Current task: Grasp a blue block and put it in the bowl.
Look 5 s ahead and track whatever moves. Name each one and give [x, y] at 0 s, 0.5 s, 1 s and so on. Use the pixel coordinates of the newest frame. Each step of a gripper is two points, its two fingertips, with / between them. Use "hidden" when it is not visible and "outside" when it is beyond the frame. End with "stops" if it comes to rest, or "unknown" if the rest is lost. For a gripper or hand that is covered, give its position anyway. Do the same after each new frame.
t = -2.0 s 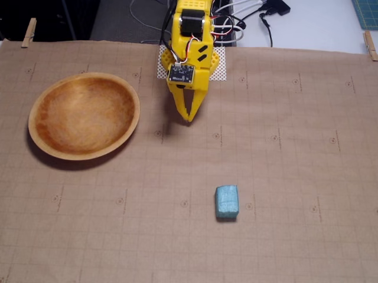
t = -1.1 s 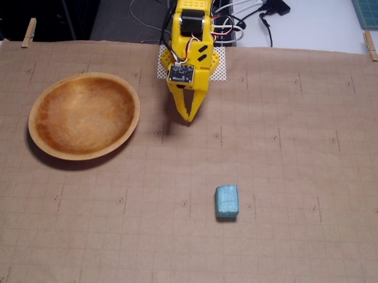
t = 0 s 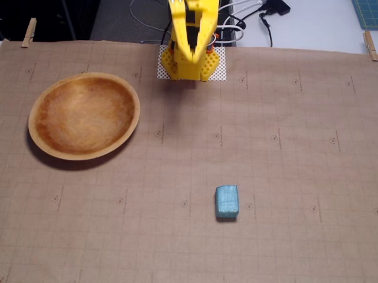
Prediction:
gripper: [192, 65]/[192, 65] [205, 57]/[204, 57] [216, 87]/[160, 91] [227, 99]/[151, 107] [251, 141]/[178, 156] [245, 152]/[176, 166] [242, 165]/[176, 178] [240, 183]/[178, 194] [242, 196]/[180, 206] [240, 198]/[179, 208] [241, 201]/[184, 209]

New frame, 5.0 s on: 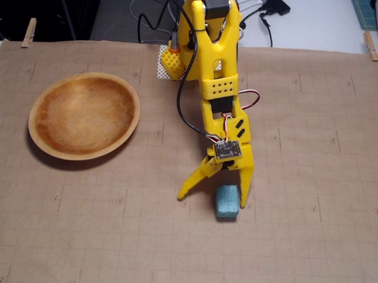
blue block: [227, 202] [232, 202] [233, 202] [243, 191] [236, 155] [173, 134] [120, 120] [93, 110] [81, 118] [68, 121] [72, 124]
gripper: [241, 201]/[184, 209] [243, 211]/[220, 214] [243, 210]/[227, 213] [253, 206]/[236, 209] [250, 159]/[232, 164] [180, 148]/[161, 147] [117, 130]/[103, 123] [94, 123]/[82, 115] [82, 132]/[73, 122] [71, 134]/[63, 125] [72, 143]/[57, 123]

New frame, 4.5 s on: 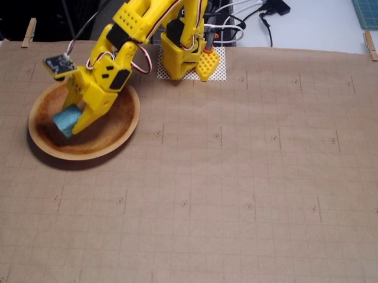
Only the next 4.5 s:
blue block: [68, 121] [72, 124] [75, 126] stops
gripper: [71, 134]/[63, 125] [72, 143]/[57, 123] [77, 146]/[55, 122] [88, 136]/[70, 122] [117, 122]/[116, 122] [187, 126]/[187, 126] [189, 128]/[189, 128] [193, 129]/[193, 129] [192, 126]/[192, 126] [192, 121]/[192, 121]

